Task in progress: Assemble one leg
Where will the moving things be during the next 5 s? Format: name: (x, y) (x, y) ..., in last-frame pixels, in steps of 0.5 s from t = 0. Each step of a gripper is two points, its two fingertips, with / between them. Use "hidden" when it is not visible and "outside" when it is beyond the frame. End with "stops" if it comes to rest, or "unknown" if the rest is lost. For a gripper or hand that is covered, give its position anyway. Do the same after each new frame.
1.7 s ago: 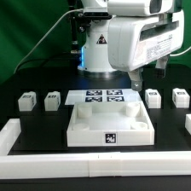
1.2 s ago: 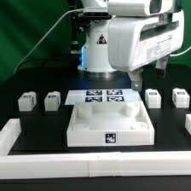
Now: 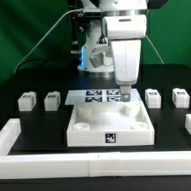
white square tabletop: (110, 123) (110, 123) (110, 123) (109, 123) (107, 124) (113, 125) (128, 130) (149, 134) (152, 136) (154, 137) (154, 137)
gripper: (125, 101)/(123, 92) (115, 104)/(114, 96) (111, 113)/(111, 103) (111, 113)/(111, 107) (111, 110)/(111, 109) (111, 110)/(111, 109) (126, 114)/(125, 113) (149, 120)/(148, 119) (150, 121)/(150, 120) (150, 123)/(149, 118) (151, 127)/(147, 115)

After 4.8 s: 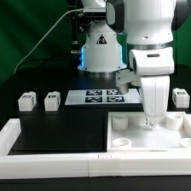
gripper: (151, 127)/(148, 115) (151, 127)/(147, 114) (151, 126)/(148, 113) (160, 108)/(172, 98) (167, 105)/(189, 99) (179, 96)/outside (178, 93)/outside (173, 97)/outside (169, 100)/outside (170, 97)/outside (177, 98)/(188, 98)

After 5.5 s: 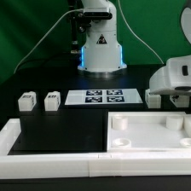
white table leg with tags: (179, 98) (180, 93) (184, 73) (186, 62) (189, 56) (189, 47) hidden hidden (189, 105) (189, 112) (188, 120)
gripper: (177, 98)/(188, 98) (179, 96)/outside (181, 63)/outside (182, 52)/outside (183, 39)/outside (188, 30)/outside outside outside (188, 83)/outside (180, 93)/outside (180, 101)/outside

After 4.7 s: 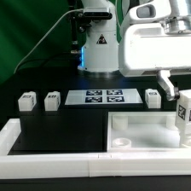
white table leg with tags: (188, 117) (189, 121) (189, 124) stops
gripper: (179, 99)/outside (182, 102)/outside (180, 108)/outside (180, 109)/outside (171, 109)/outside (171, 110)/outside (174, 100)/outside (173, 92)/outside (174, 96)/outside (181, 107)/outside (178, 115)/outside

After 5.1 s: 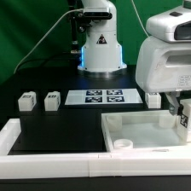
white square tabletop: (151, 136) (150, 136) (153, 137) (156, 138) stops
gripper: (180, 115)/outside (187, 114)/outside (185, 114)/outside (184, 114)/outside (189, 112)/outside outside (189, 110)/outside (188, 111)/outside (184, 113)/outside (183, 117)/outside outside

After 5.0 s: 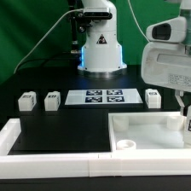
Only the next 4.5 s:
gripper: outside outside outside (185, 114)/outside (180, 118)/outside (189, 120)/outside (188, 120)/outside (189, 119)/outside (187, 117)/outside (179, 120)/outside

